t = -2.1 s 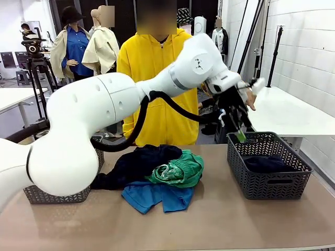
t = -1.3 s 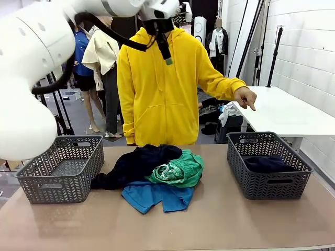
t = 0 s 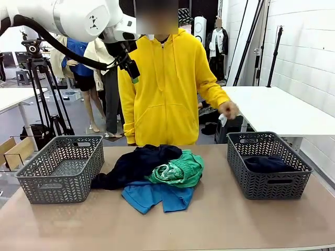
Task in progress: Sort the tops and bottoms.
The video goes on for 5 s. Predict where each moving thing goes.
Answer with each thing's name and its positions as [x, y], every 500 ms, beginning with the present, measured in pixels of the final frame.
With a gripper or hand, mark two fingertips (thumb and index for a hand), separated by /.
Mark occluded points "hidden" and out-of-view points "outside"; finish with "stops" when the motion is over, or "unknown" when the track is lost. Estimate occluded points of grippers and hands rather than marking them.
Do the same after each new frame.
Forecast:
hand on the right: [228, 117]/[234, 118] [202, 144]/[206, 148] [196, 150]/[200, 154] stops
robot's left gripper: [136, 82]/[124, 69] [103, 81]/[89, 69] [28, 98]/[5, 90] [22, 117]/outside [30, 118]/[4, 115] stops
robot's right gripper: outside outside outside outside outside/[308, 112] [253, 73]/[230, 76] [199, 99]/[180, 103] [202, 121]/[186, 130] [201, 116]/[185, 124] [172, 126]/[159, 135] [165, 140]/[155, 150]

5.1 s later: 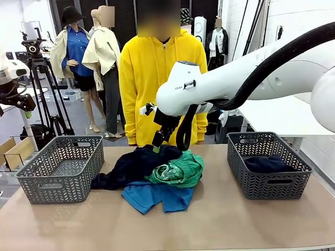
dark navy garment: [137, 166] [137, 166] [137, 166] [137, 165] [137, 164] [146, 144] [157, 110] [160, 90] [158, 84] stops
robot's right gripper: [166, 142]/[156, 152] [169, 149]/[158, 160] [167, 152]/[159, 160] [164, 155]/[161, 157] [163, 152]/[162, 152] [164, 109]/[163, 110] [166, 53]/[166, 54] [167, 24]/[166, 25] [165, 20]/[164, 21] stops

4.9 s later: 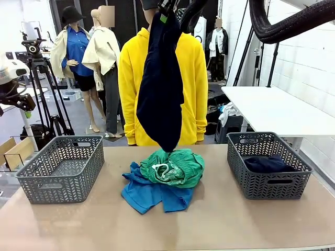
dark navy garment: [160, 84] [165, 83] [161, 83] [164, 83] [163, 83] [163, 83] [166, 80] [201, 74] [232, 89] [256, 111] [272, 131]
hand on the right: [197, 150]/[200, 154] [229, 128]/[234, 128] [246, 114]/[255, 116] [247, 114]/[256, 118] [244, 113]/[254, 118] [242, 113]/[252, 117] [245, 113]/[255, 117] [247, 113]/[257, 117] stops
robot's right gripper: [165, 20]/[164, 21] [165, 20]/[164, 21] [165, 20]/[164, 21] [165, 20]/[164, 21] [165, 20]/[164, 21] [165, 20]/[164, 21] [168, 19]/[167, 20] [212, 8]/[211, 9] [250, 18]/[248, 19] [276, 51]/[275, 51] [292, 85]/[290, 86]

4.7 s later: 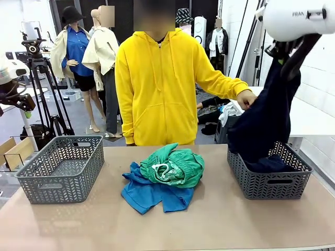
dark navy garment: [266, 120] [276, 139] [269, 150] [266, 155] stops
robot's left gripper: [28, 117]/[3, 114] [28, 117]/[3, 114] [28, 117]/[3, 114] [28, 117]/[3, 114] [28, 117]/[3, 114] [28, 117]/[3, 114] [28, 117]/[3, 114] [28, 117]/[3, 114] [28, 117]/[3, 114] [28, 117]/[3, 114] [36, 113]/[11, 110]
robot's right gripper: [285, 63]/[284, 64] [287, 100]/[285, 100] [273, 134]/[272, 135] [268, 148]/[266, 149] [279, 143]/[265, 146] [290, 126]/[265, 131] [312, 103]/[284, 106] outside/[318, 104] outside/[324, 106] outside/[323, 105] outside

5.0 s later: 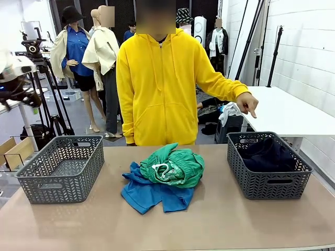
green drawstring shorts: [173, 167] [173, 167] [173, 167] [173, 167] [173, 167] [173, 167] [173, 167] [173, 167] [174, 167] [177, 164] [175, 144]
hand on the right: [247, 113]/[256, 118] [224, 132]/[230, 133] [196, 147]/[198, 152] stops
robot's left gripper: [36, 113]/[11, 110] [102, 101]/[85, 96] [144, 126]/[131, 119] [146, 133]/[133, 126] [158, 149]/[145, 143] [169, 162]/[157, 155] [168, 169]/[156, 160] [167, 170]/[160, 164] [164, 167]/[162, 165] [167, 157]/[165, 156] [165, 135]/[164, 134]

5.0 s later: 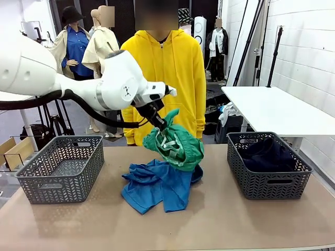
green drawstring shorts: [175, 144] [173, 108] [151, 89] [127, 88] [128, 87] [129, 86] [129, 86] [140, 85] [181, 87] [230, 100] [250, 112]
hand on the right: [196, 149]/[199, 153] [197, 148]/[200, 152] [207, 145]/[212, 148] [216, 143]/[221, 145] [232, 122]/[240, 124] [245, 106]/[254, 107] [242, 107]/[251, 108] [241, 107]/[250, 109] [243, 107]/[252, 108] stops
robot's left gripper: [165, 135]/[164, 134] [162, 99]/[161, 98] [138, 75]/[136, 74] [115, 75]/[114, 74] [117, 73]/[116, 72] [117, 73]/[116, 72] [117, 73]/[116, 72] [118, 73]/[117, 72] [169, 69]/[168, 68] [226, 93]/[225, 92] [241, 101]/[239, 100]

